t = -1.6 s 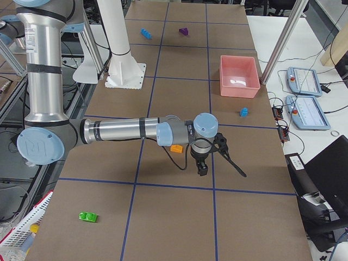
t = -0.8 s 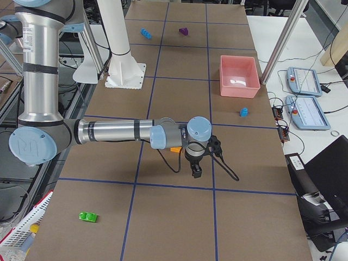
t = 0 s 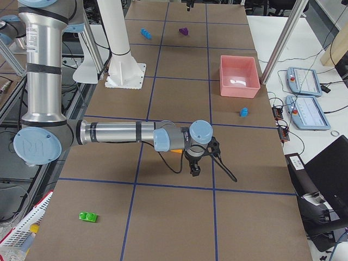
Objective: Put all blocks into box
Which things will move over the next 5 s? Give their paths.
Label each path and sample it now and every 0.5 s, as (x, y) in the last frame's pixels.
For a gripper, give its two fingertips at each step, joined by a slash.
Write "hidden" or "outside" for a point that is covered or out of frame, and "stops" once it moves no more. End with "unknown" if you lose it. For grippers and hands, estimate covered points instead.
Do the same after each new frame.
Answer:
orange block: (176, 148) (176, 148) (176, 147) (176, 144) (185, 127) (205, 98) (219, 77) (221, 74) (224, 77) (227, 80) hidden
purple block: (184, 31) (184, 31) (184, 31) (184, 31) (184, 31) (184, 31) (184, 31) (184, 31) (191, 35) (203, 40) (222, 48)
robot's left gripper: (191, 10)/(188, 13) (191, 11)/(187, 15) (192, 11)/(187, 14) (191, 13)/(187, 16) (190, 21)/(184, 25) (188, 26)/(182, 29) (188, 29)/(181, 32) (186, 32)/(182, 34) (189, 36)/(187, 37) (206, 40)/(205, 42) (227, 48)/(227, 50)
robot's right gripper: (187, 154)/(192, 171) (187, 142)/(189, 157) (180, 144)/(180, 158) (179, 143)/(179, 150) (185, 128)/(185, 133) (212, 92)/(211, 96) (224, 74)/(223, 78) (227, 73)/(226, 77) (230, 71)/(229, 74) (240, 66)/(237, 75) (249, 90)/(245, 101)

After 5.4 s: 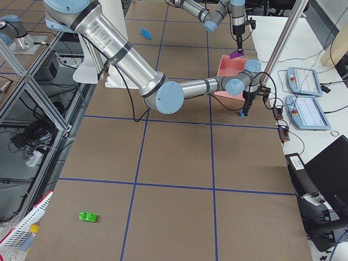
purple block: (237, 54) hidden hidden hidden (243, 79) stops
small blue block: (244, 112) (245, 111) (245, 111) (244, 104) (240, 82) (237, 77) (235, 82) (233, 86) stops
robot's left gripper: (240, 53)/(240, 55) (242, 54)/(244, 60) (243, 53)/(244, 59) (238, 48)/(238, 52) (217, 38)/(216, 41) (195, 31)/(193, 33) (177, 29)/(173, 33) (166, 29)/(160, 32) (155, 32)/(148, 35) (148, 35)/(141, 37) (145, 33)/(143, 34)
robot's right gripper: (249, 106)/(245, 116) (246, 111)/(241, 120) (245, 113)/(242, 119) (255, 100)/(253, 104) (246, 72)/(244, 76) (240, 66)/(236, 74) (227, 71)/(224, 82) (196, 110)/(196, 123) (173, 136)/(174, 151) (168, 142)/(170, 157) (166, 144)/(169, 160)

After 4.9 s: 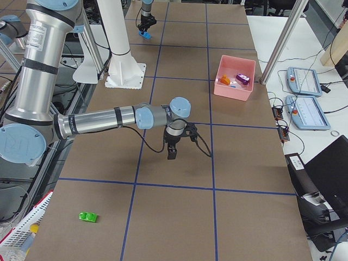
long blue block: (145, 35) (147, 36) (158, 40) (177, 44) (197, 46) (214, 51) (230, 56) (236, 64) (239, 74) (241, 82) (241, 82)
green block: (88, 217) (88, 217) (88, 217) (88, 217) (88, 217) (88, 217) (88, 217) (111, 206) (139, 192) (167, 175) (197, 127)
robot's left gripper: (145, 34)/(142, 36) (146, 33)/(144, 34) (156, 42)/(155, 43) (179, 43)/(178, 44) (194, 45)/(193, 46) (207, 48)/(207, 49) (229, 56)/(230, 57) (239, 60)/(240, 62) (238, 53)/(241, 57) (227, 47)/(230, 51) (225, 34)/(224, 40)
robot's right gripper: (167, 143)/(170, 159) (160, 151)/(162, 167) (146, 170)/(147, 187) (132, 191)/(132, 210) (107, 203)/(101, 223) (95, 207)/(88, 227) (93, 208)/(86, 227) (91, 211)/(89, 219) (108, 198)/(106, 205) (169, 172)/(168, 179) (221, 117)/(221, 123)

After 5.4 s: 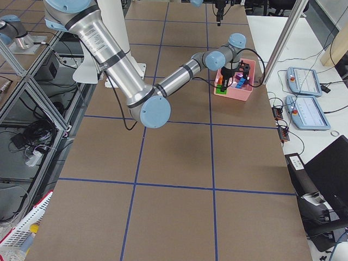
green block: (221, 89) (229, 78) hidden hidden hidden (231, 78) stops
robot's left gripper: (221, 21)/(219, 27) (220, 7)/(216, 13) (213, 4)/(211, 9) outside/(209, 3) outside outside outside outside outside outside outside
robot's right gripper: (223, 88)/(222, 92) (232, 75)/(231, 78) (238, 70)/(236, 78) (231, 97)/(229, 110) (207, 140)/(206, 157) (180, 166)/(179, 185) (177, 167)/(176, 186) (189, 159)/(188, 178) (195, 155)/(196, 174) (191, 157)/(191, 176) (192, 155)/(191, 174)

